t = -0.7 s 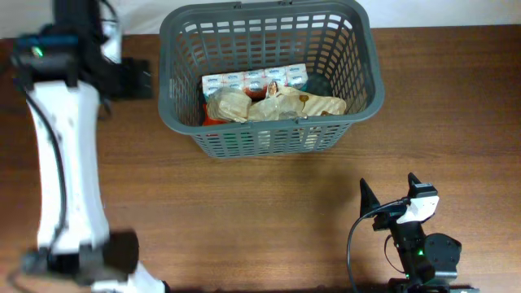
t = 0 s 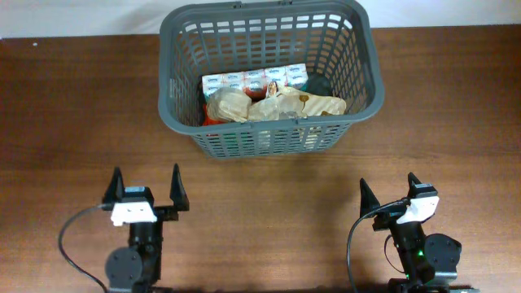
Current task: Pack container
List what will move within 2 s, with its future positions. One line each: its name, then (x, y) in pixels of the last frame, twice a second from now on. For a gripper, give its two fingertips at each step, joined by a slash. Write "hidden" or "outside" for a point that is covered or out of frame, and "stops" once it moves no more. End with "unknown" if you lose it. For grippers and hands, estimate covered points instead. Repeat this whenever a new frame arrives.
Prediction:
robot's left gripper: (123, 168)/(171, 165) (133, 181)/(178, 178) stops

